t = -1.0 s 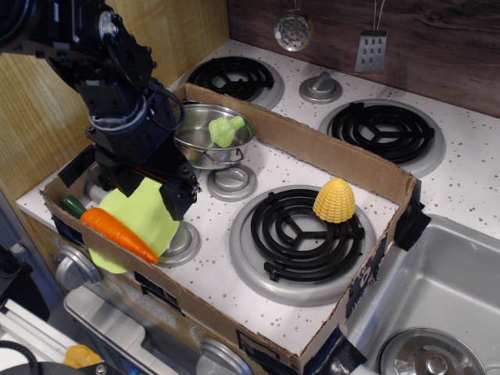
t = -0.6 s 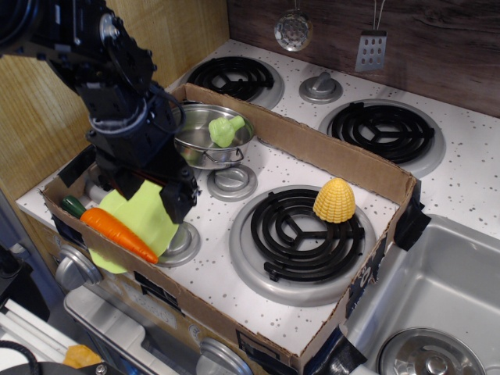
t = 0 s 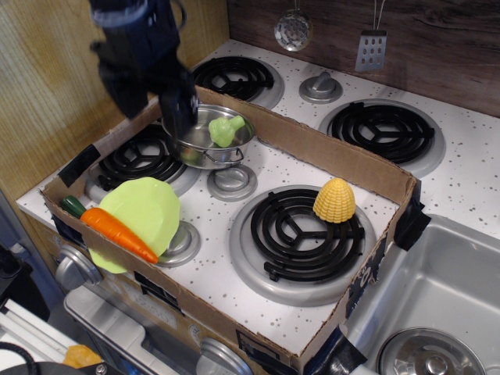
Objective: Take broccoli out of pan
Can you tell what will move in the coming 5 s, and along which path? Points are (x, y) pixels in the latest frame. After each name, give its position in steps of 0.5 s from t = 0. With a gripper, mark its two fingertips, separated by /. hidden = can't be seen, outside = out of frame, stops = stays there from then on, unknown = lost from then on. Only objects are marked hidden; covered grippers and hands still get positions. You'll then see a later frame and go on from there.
green toy broccoli: (225, 130) (225, 130) (225, 130) (225, 130) (225, 130) (226, 132) (226, 130) (212, 124) (204, 144) (218, 225) (221, 229)
black robot gripper: (131, 118)/(180, 138) (149, 100)/(189, 119) (166, 118)/(203, 134) (186, 124)/(224, 139) (198, 133)/(234, 147) (201, 137)/(236, 147) (208, 130)/(235, 143) (193, 122)/(222, 135) (181, 144)/(220, 160) (189, 204)/(234, 213) (192, 213)/(247, 225)

